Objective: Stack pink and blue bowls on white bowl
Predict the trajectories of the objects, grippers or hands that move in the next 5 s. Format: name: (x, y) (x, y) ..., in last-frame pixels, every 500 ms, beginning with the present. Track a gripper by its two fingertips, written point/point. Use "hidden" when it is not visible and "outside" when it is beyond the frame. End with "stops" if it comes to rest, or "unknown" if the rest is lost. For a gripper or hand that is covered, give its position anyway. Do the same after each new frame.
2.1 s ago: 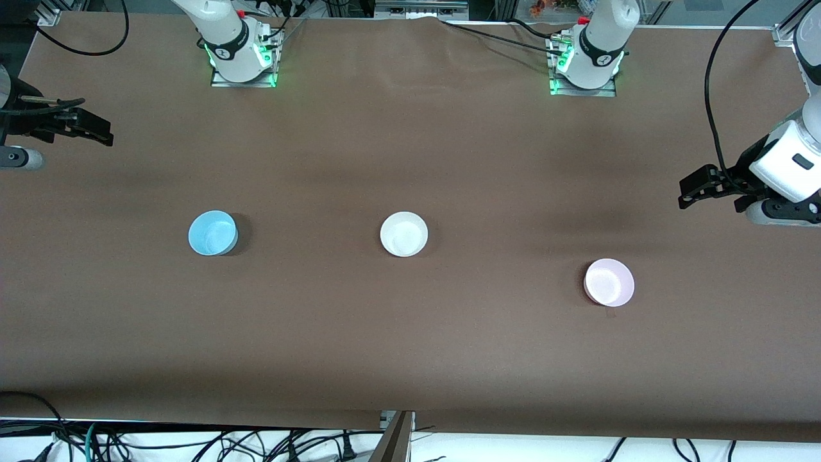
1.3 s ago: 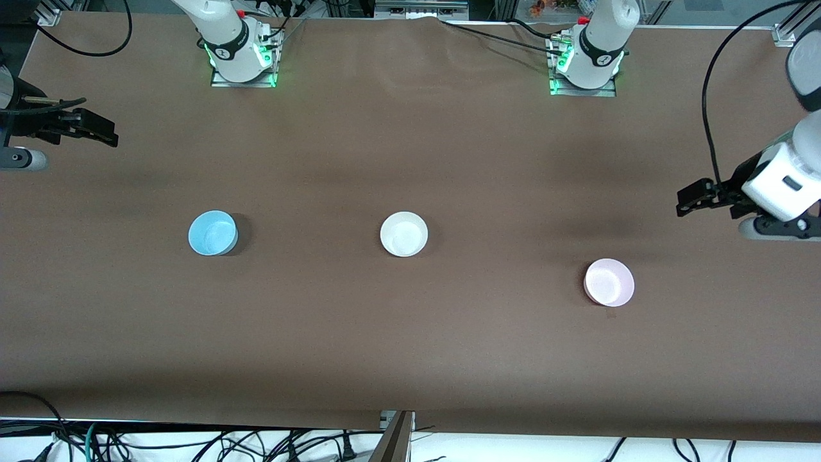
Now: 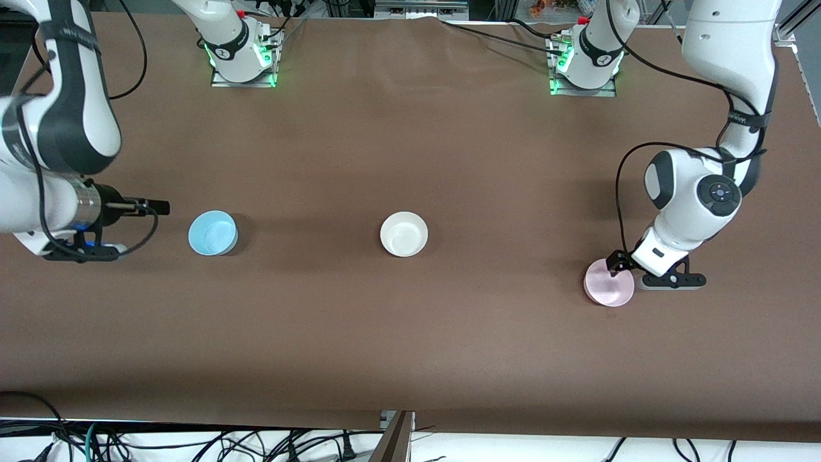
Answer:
pink bowl: (609, 282) (609, 282) (609, 282) (605, 282) (590, 284) (550, 265) (488, 246) (439, 228) (414, 221) (403, 223) (402, 227)
blue bowl: (213, 234) (213, 234) (213, 234) (213, 234) (213, 234) (213, 234) (214, 238) (214, 244) (221, 244) (238, 244) (253, 244)
robot's left gripper: (612, 274)/(646, 274) (612, 282)/(638, 282) (620, 284)/(635, 284) (626, 286)/(627, 286) (614, 287)/(614, 287) (567, 264)/(568, 264) (505, 239)/(506, 239) (457, 221)/(458, 220) (430, 213)/(431, 213) (418, 216)/(419, 216) (419, 218)/(420, 218)
robot's right gripper: (123, 209)/(166, 210) (145, 239)/(182, 238) (160, 250)/(194, 248) (169, 247)/(200, 244) (177, 245)/(201, 242) (184, 245)/(198, 243) (191, 244)/(193, 244) (191, 246)/(192, 246) (198, 248)/(198, 248) (215, 248)/(216, 248) (230, 248)/(231, 248)

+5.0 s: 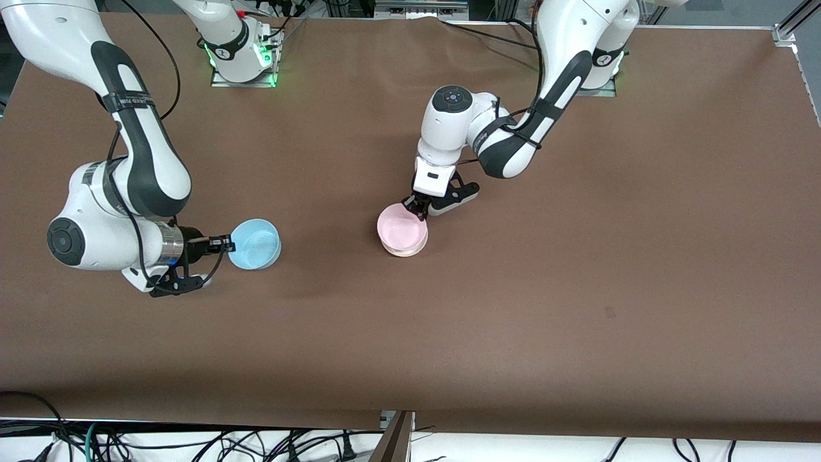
blue bowl: (254, 244) (262, 244) (276, 244) (295, 242) (317, 240) (340, 237) (365, 232) (383, 229) (398, 226) stops
robot's left gripper: (419, 218)/(420, 218) (422, 219)/(422, 219) (423, 221)/(424, 220) (422, 221)/(423, 221) (420, 223)/(424, 221) (418, 228)/(427, 224) (415, 240)/(430, 231) (427, 256)/(441, 246) (436, 262)/(452, 249) (465, 271)/(482, 255) (515, 272)/(535, 255)
robot's right gripper: (231, 248)/(232, 248) (239, 247)/(239, 247) (254, 245)/(255, 244) (266, 243)/(267, 243) (284, 239)/(285, 239) (317, 235)/(318, 235) (342, 230)/(342, 230) (360, 228)/(361, 228) (377, 225)/(377, 225) stops

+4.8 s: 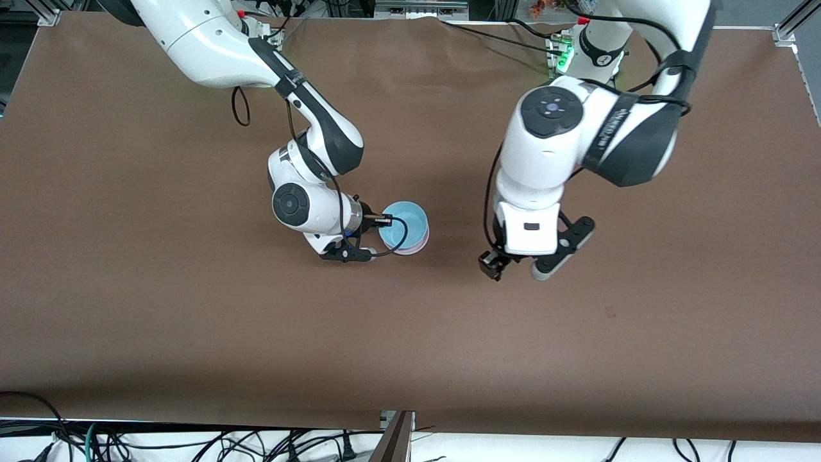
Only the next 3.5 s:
robot's left gripper: (493, 276)/(511, 259) (568, 262)/(590, 247) (649, 221)/(680, 213) (681, 195)/(718, 192) (680, 182)/(717, 181) (678, 170)/(717, 169) (672, 164)/(720, 164) (677, 166)/(729, 167)
robot's right gripper: (381, 224)/(381, 224) (381, 225)/(381, 225) (381, 226)/(381, 226) (378, 227)/(389, 227) (327, 241)/(363, 240) (214, 241)/(256, 232) (103, 192)/(155, 182) (51, 166)/(108, 161)

